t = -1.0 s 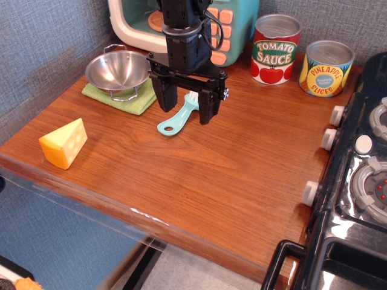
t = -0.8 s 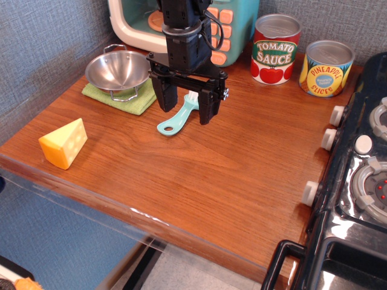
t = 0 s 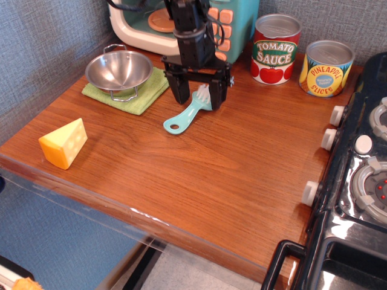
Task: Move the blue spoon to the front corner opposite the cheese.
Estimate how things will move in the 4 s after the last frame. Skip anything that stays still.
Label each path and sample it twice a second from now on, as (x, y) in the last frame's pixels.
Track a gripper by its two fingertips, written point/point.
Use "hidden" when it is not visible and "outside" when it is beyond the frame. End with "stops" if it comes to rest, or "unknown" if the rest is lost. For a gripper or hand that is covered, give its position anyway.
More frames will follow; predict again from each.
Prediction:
light blue brush with white bristles (blue spoon): (190, 110) (193, 109) (194, 112) (210, 141) (225, 169) (248, 185) (255, 192) (250, 190) (249, 190)
black robot gripper: (182, 103)/(216, 109) (190, 102)/(220, 108) (192, 106)/(223, 112) (206, 133)/(240, 140) (220, 160)/(258, 167) (239, 174)/(280, 181) (235, 163)/(279, 170) (207, 120)/(253, 130) (186, 104)/(227, 115)

